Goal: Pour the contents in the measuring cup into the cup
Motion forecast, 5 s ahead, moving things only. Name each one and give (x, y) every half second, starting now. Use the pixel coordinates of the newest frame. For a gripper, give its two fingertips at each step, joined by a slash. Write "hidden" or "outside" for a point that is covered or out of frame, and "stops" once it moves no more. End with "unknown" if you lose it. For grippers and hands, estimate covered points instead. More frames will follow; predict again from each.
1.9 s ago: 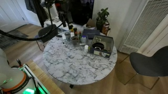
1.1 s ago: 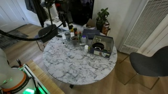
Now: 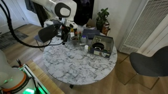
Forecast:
gripper: (64, 45)/(62, 40) (65, 48)/(64, 43) (65, 48)/(64, 43) (67, 52)/(66, 47) (69, 56)/(69, 50) (70, 56)/(70, 51) (70, 55)/(70, 53) (70, 55)/(70, 54) (70, 55)/(70, 53) (71, 57)/(71, 52) (68, 58)/(69, 53)

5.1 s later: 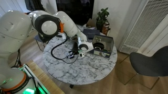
small clear measuring cup: (68, 56) (68, 56) (68, 56) (68, 56) (68, 56) (68, 54) (69, 51) (70, 47) (72, 43) (74, 38) (76, 37)
gripper: (67, 58)/(69, 53) (68, 57)/(70, 52) (68, 58)/(70, 53) (68, 57)/(69, 54) (68, 57)/(69, 55) (68, 56)/(69, 55) (69, 54)/(69, 53) (70, 48)/(70, 47) (71, 40)/(71, 40) (74, 38)/(75, 37) (77, 36)/(77, 35)

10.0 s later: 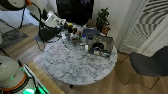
small clear measuring cup: (76, 35) (76, 35) (77, 34) (77, 33) (77, 33) (74, 34) (71, 36) (69, 41) (67, 46) (67, 49) (68, 50)
gripper: (75, 34)/(75, 33) (76, 33)/(76, 33) (76, 32)/(76, 32) (77, 31)/(77, 30) (76, 31)/(76, 31) (74, 31)/(75, 31) (71, 34)/(71, 34) (69, 40)/(69, 39) (67, 46)/(67, 45) (67, 49)/(67, 48) (68, 50)/(68, 48)

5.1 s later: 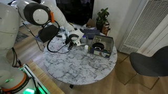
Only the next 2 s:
small clear measuring cup: (69, 50) (69, 51) (74, 51) (74, 45) (69, 47)
gripper: (68, 50)/(69, 49) (69, 50)/(69, 49) (73, 51)/(74, 47) (74, 44)/(72, 40) (71, 38)/(67, 35)

